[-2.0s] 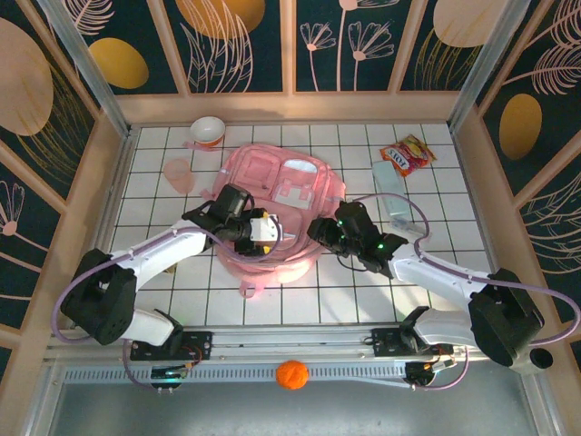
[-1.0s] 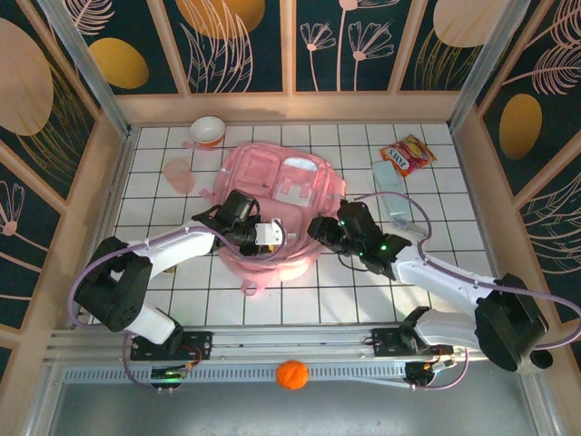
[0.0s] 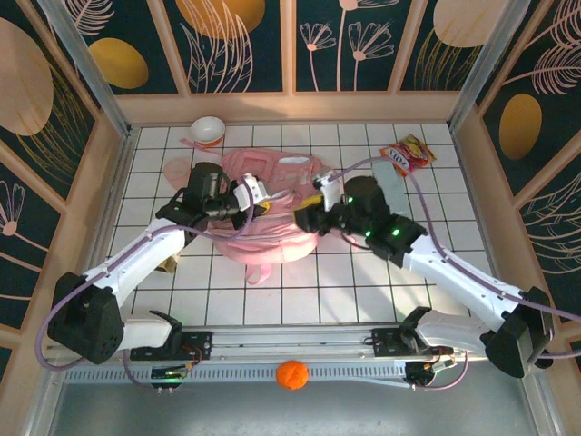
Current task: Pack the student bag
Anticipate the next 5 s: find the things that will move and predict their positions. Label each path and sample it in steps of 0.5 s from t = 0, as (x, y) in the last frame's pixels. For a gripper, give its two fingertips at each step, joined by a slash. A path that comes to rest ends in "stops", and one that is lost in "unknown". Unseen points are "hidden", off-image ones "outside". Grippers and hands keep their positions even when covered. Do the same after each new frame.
pink backpack: (270, 205) (272, 204) (268, 208) (263, 221) (263, 232) (262, 232) (261, 232) (262, 230) (265, 226) (269, 218) (275, 214)
robot's left gripper: (267, 201)/(267, 201) (269, 189)/(269, 189) (267, 192)/(268, 192) (263, 215)/(263, 215) (256, 233)/(256, 234) (255, 234)/(255, 234) (256, 234)/(256, 234) (257, 234)/(257, 235) (257, 227)/(257, 227) (263, 213)/(263, 213) (277, 204)/(277, 205)
robot's right gripper: (293, 211)/(303, 204) (257, 246)/(262, 244) (269, 250)/(278, 248) (309, 220)/(325, 212) (323, 232)/(331, 215) (314, 225)/(317, 212) (313, 235)/(314, 225) (312, 230)/(312, 227) (314, 223)/(314, 223) (309, 221)/(309, 221) (300, 228)/(300, 228)

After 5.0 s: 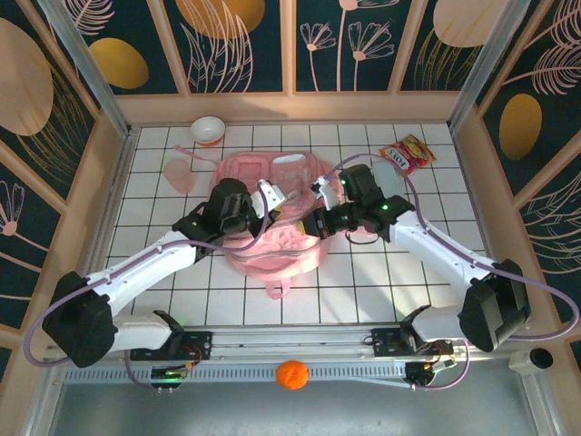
pink backpack: (275, 214) (272, 212) (270, 210) (269, 206) (271, 201) (273, 202) (281, 213) (285, 219) (287, 223) (288, 219) (290, 216)
robot's left gripper: (277, 204)/(277, 205) (279, 202)/(279, 202) (277, 197)/(277, 197) (284, 174)/(285, 174) (286, 162)/(286, 162) (289, 171)/(289, 171) (298, 186)/(298, 187) (296, 204)/(296, 204) (294, 202)/(300, 216) (251, 208)/(269, 226) (243, 230)/(261, 246)
robot's right gripper: (300, 228)/(300, 228) (296, 226)/(296, 226) (300, 214)/(300, 214) (293, 219)/(293, 219) (284, 227)/(284, 227) (303, 207)/(314, 210) (304, 188)/(315, 200) (310, 184)/(315, 201) (307, 199)/(309, 204) (306, 193)/(307, 196) (305, 179)/(306, 182)

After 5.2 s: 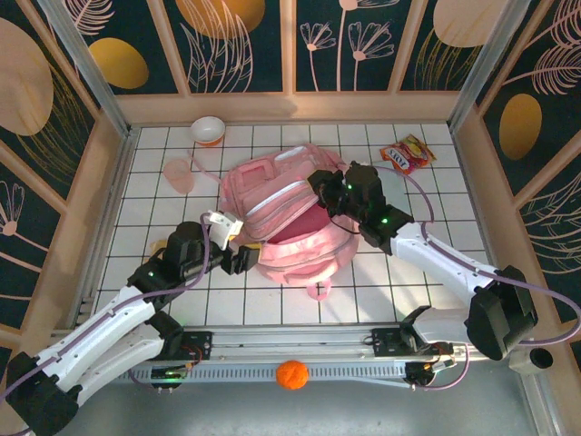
pink backpack: (290, 214) (290, 213) (291, 213) (292, 212) (294, 210) (300, 211) (304, 213) (309, 215) (312, 215) (312, 210) (315, 215)
robot's left gripper: (240, 231)/(259, 246) (248, 243)/(265, 256) (262, 245)/(266, 250) (261, 243)/(265, 246) (261, 240)/(261, 241) (249, 225)/(249, 225) (251, 207)/(251, 207) (258, 222)/(258, 222) (274, 226)/(274, 226) (273, 218)/(274, 218) (257, 201)/(257, 201)
robot's right gripper: (308, 178)/(309, 181) (308, 176)/(309, 180) (308, 176)/(309, 179) (309, 175)/(310, 179) (313, 173)/(314, 177) (323, 168)/(324, 172) (328, 159)/(329, 163) (327, 168)/(329, 179) (314, 184)/(318, 198) (313, 195)/(313, 195) (324, 182)/(324, 183)

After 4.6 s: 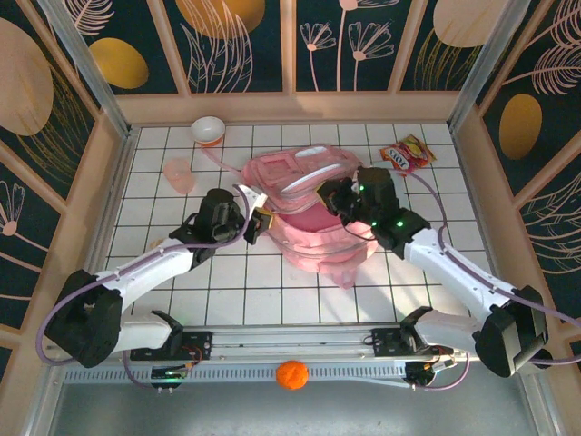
pink backpack: (312, 209) (316, 216) (319, 216) (291, 196) (286, 194) (283, 197) (280, 200) (273, 201) (267, 201) stops
robot's left gripper: (270, 215)/(270, 215) (258, 197)/(258, 197) (233, 180)/(256, 184) (216, 178)/(242, 185) (238, 183)/(256, 203) (260, 185)/(270, 198) (257, 200)/(257, 201) (253, 209)/(253, 209) (240, 205)/(244, 209) (242, 209)/(244, 212) (245, 213)/(246, 215)
robot's right gripper: (317, 191)/(317, 192) (326, 181)/(326, 182) (314, 176)/(315, 177) (286, 171)/(286, 172) (281, 174)/(282, 175) (278, 176)/(279, 177) (303, 177)/(306, 186) (303, 184)/(305, 191) (293, 204)/(293, 204) (294, 204)/(297, 215) (299, 187)/(302, 200)

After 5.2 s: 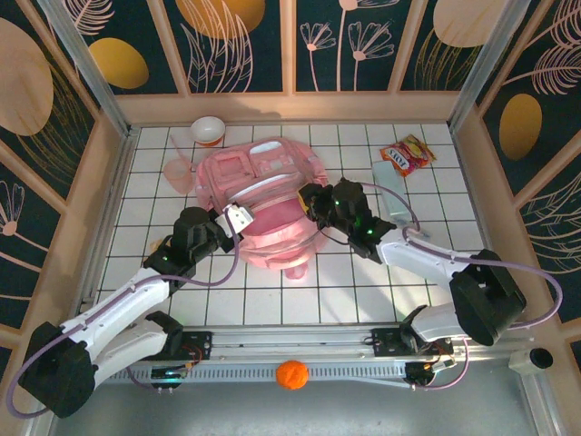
light blue pencil case: (392, 193) (392, 193) (392, 193) (392, 193) (392, 193) (392, 193) (392, 193) (390, 187) (388, 179) (386, 172) (382, 178)
robot's left gripper: (245, 213)/(246, 214) (243, 210)/(243, 211) (235, 204)/(235, 204) (221, 200)/(236, 214) (245, 167)/(270, 182) (257, 166)/(281, 175) (262, 163)/(287, 171) (262, 161)/(287, 169) (258, 162)/(283, 172) (248, 193)/(265, 218) (252, 211)/(263, 238)
robot's right gripper: (299, 191)/(301, 196) (304, 202)/(304, 202) (295, 202)/(295, 202) (292, 203)/(296, 212) (354, 179)/(374, 193) (386, 199)/(416, 205) (380, 186)/(406, 189) (378, 190)/(399, 191) (379, 185)/(397, 186) (376, 170)/(391, 176) (373, 175)/(386, 184)

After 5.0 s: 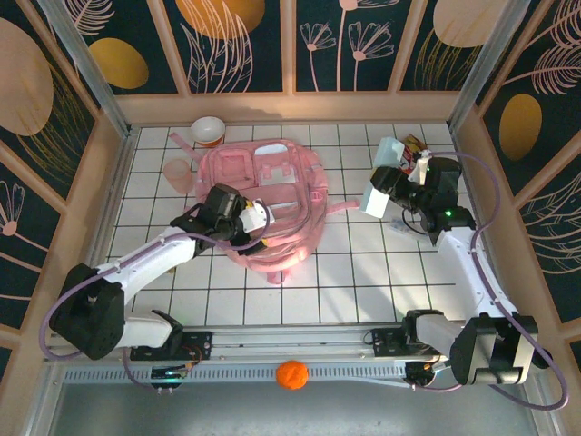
pink backpack: (266, 203) (265, 199) (264, 194) (267, 195) (274, 209) (273, 211) (277, 217) stops
light blue pencil case: (382, 178) (379, 179) (375, 180) (375, 179) (361, 170) (337, 200) (307, 225) (286, 222) (273, 209) (272, 205) (269, 206)
robot's left gripper: (252, 211)/(264, 239) (250, 198)/(262, 220) (250, 193)/(260, 209) (261, 187)/(261, 187) (269, 179)/(269, 180) (269, 176)/(269, 176) (273, 174)/(273, 174) (274, 174)/(275, 175) (276, 171)/(277, 171) stops
robot's right gripper: (373, 175)/(386, 184) (372, 175)/(385, 184) (365, 177)/(378, 185) (364, 178)/(378, 185) (353, 173)/(369, 169) (334, 214)/(344, 193) (308, 236)/(307, 213) (290, 230)/(286, 210) (274, 216)/(274, 197) (273, 212)/(274, 193) (276, 219)/(280, 187)

